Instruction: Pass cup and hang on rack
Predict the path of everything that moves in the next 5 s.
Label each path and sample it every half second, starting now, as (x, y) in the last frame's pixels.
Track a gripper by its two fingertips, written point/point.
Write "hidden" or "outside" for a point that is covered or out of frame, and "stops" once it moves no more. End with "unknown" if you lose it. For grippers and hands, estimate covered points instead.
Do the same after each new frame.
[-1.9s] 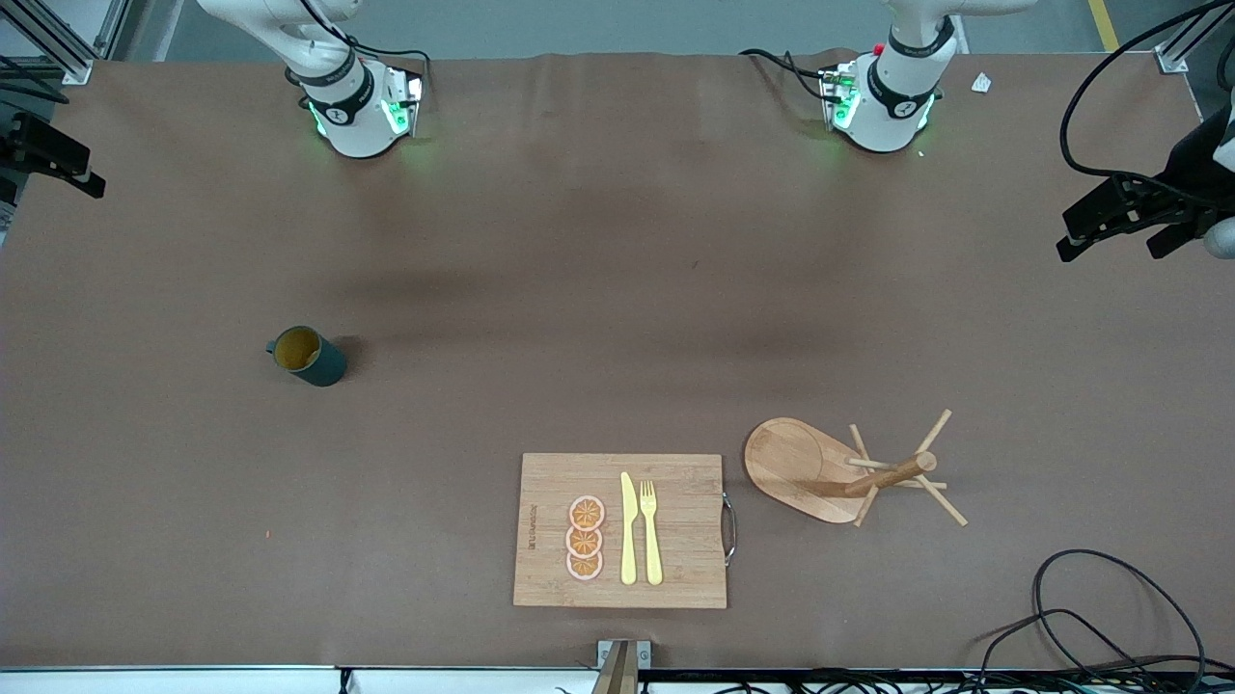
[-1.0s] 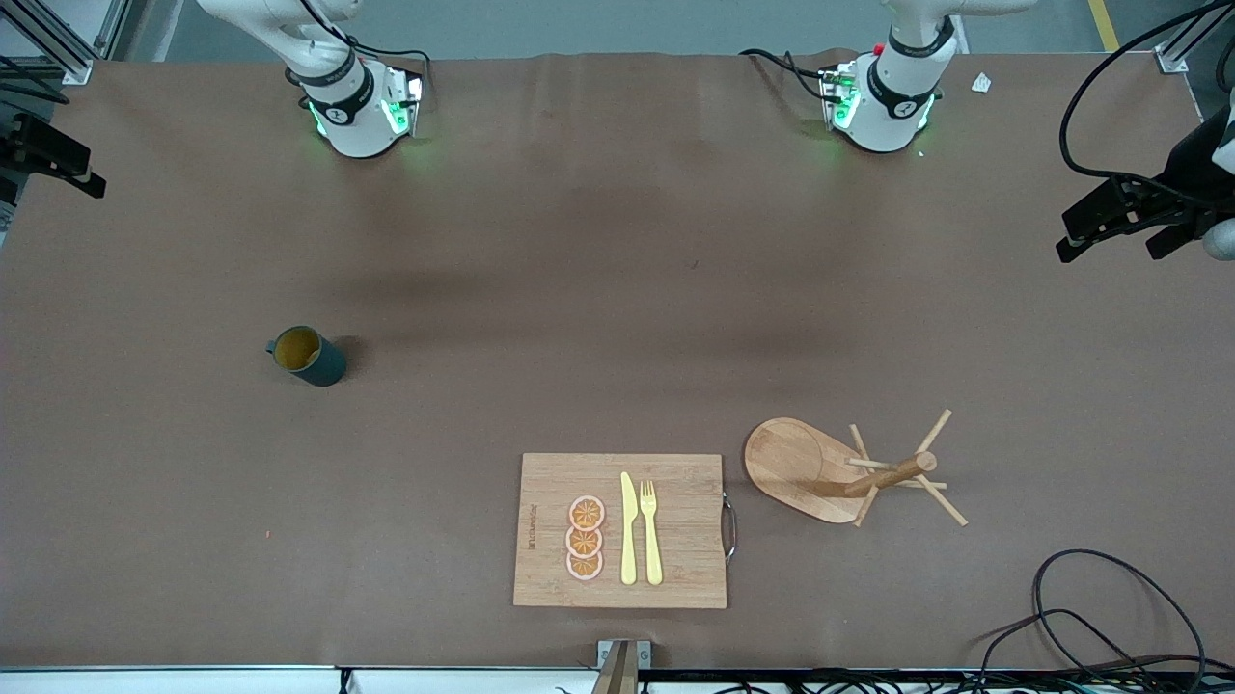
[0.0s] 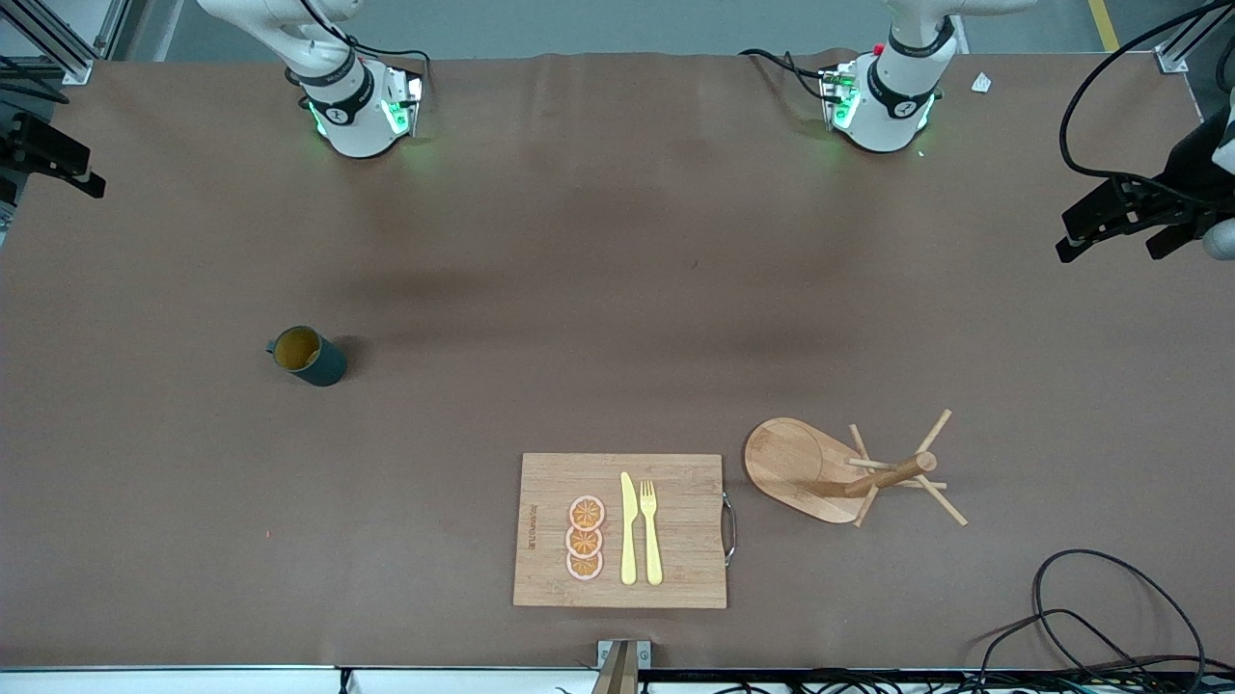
dark teal mug: (309, 357) (309, 357) (309, 357) (309, 357) (317, 354) (356, 348) (465, 327) (587, 314) (637, 318) stops
robot's left gripper: (1064, 256)/(1147, 252) (1065, 256)/(1148, 253) (1065, 256)/(1148, 253) (1065, 256)/(1148, 253) (1067, 256)/(1151, 253) (1069, 257)/(1152, 253) (1071, 257)/(1154, 253) (1074, 258)/(1158, 254) (1082, 259)/(1166, 256) (1077, 263)/(1160, 261) (1042, 272)/(1113, 252)
robot's right gripper: (16, 194)/(99, 190) (71, 272)/(145, 269) (157, 363)/(217, 344) (229, 366)/(278, 345) (281, 364)/(297, 357) (310, 354)/(312, 354) (445, 328)/(448, 328) (562, 313)/(564, 312) (615, 322)/(617, 322) (614, 321)/(617, 320) (585, 325)/(621, 320)

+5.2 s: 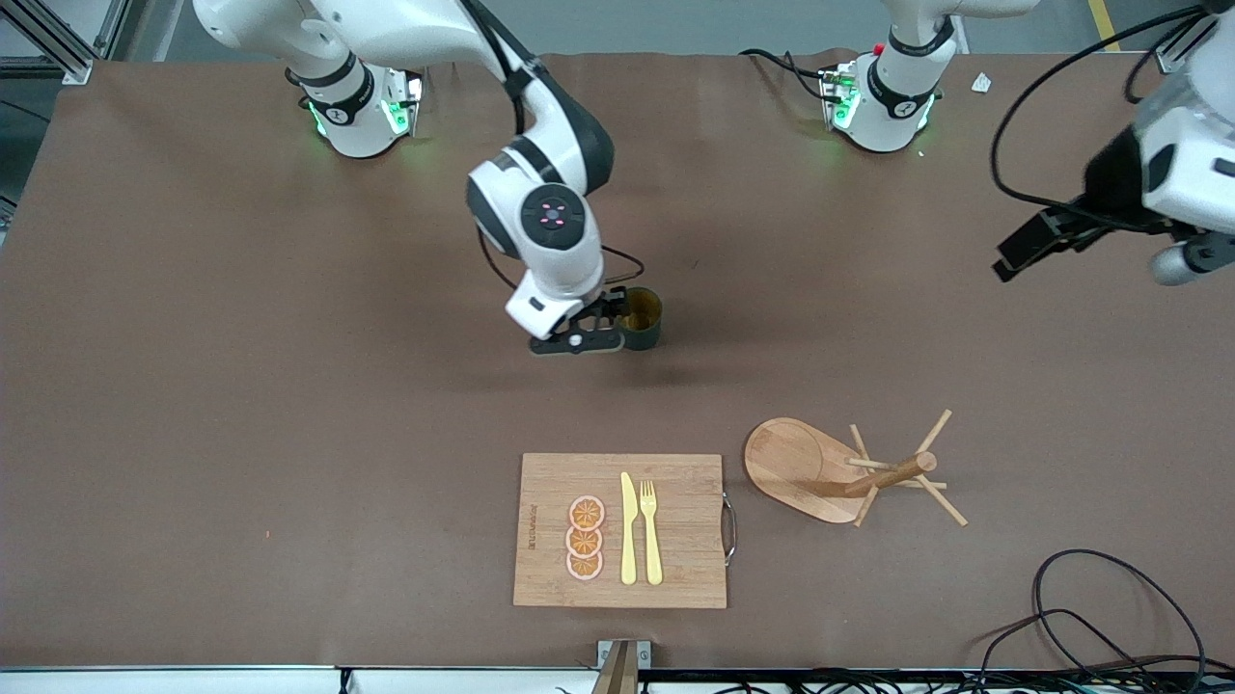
robot's left gripper: (1002, 274)/(1068, 247) (865, 278)/(922, 236) (723, 281)/(771, 235) (641, 293)/(676, 247) (593, 308)/(623, 269) (592, 316)/(620, 281) (589, 322)/(616, 291) (593, 325)/(617, 298) (599, 327)/(620, 303) (613, 327)/(633, 304) (620, 321)/(626, 313)
robot's right gripper: (558, 323)/(608, 319) (389, 328)/(449, 339) (201, 339)/(267, 341) (84, 337)/(156, 343) (64, 332)/(137, 339) (94, 323)/(166, 326) (83, 303)/(157, 305) (57, 260)/(134, 262) (34, 218)/(112, 220) (30, 210)/(110, 210) (16, 195)/(98, 195)

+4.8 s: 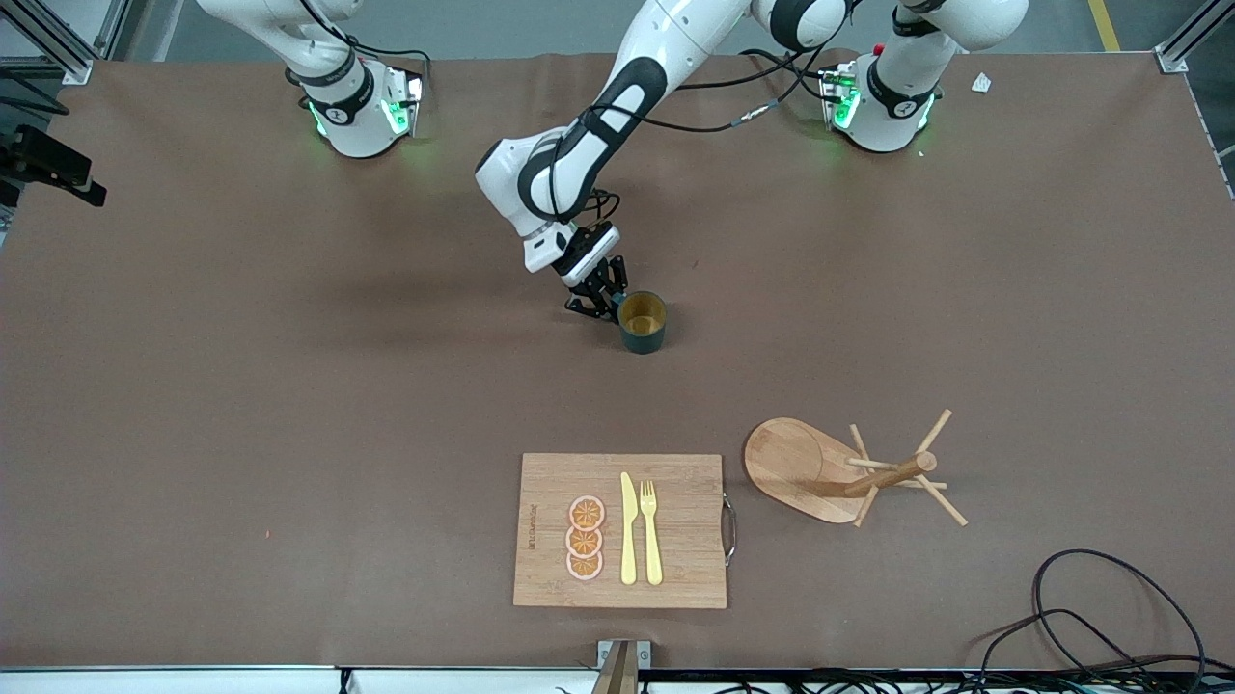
dark teal mug: (643, 322) (650, 331) (674, 350) (731, 388) (781, 430) (810, 453) (824, 447) (842, 445) (845, 451) (845, 458) (845, 466)
robot's left gripper: (619, 322)/(629, 311) (616, 323)/(623, 315) (632, 338)/(638, 328) (682, 371)/(687, 358) (736, 423)/(738, 408) (793, 446)/(794, 430) (803, 432)/(803, 417) (846, 426)/(846, 412) (859, 431)/(859, 418) (861, 438)/(862, 411) (911, 434)/(911, 374)

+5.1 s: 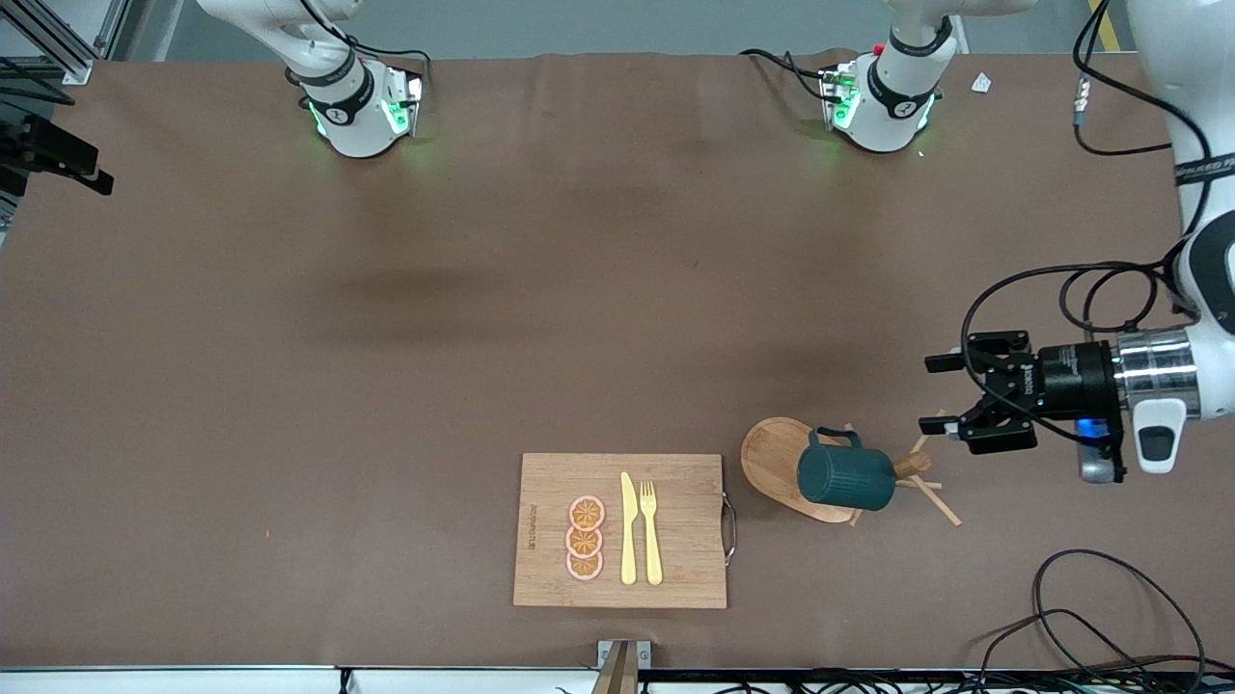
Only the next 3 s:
robot's left gripper: (923, 424)/(928, 367) (969, 372)/(1012, 339) (1017, 322)/(1091, 309) (1059, 308)/(1140, 302) (1081, 261)/(1168, 254) (1076, 255)/(1163, 249) (1070, 266)/(1160, 262)

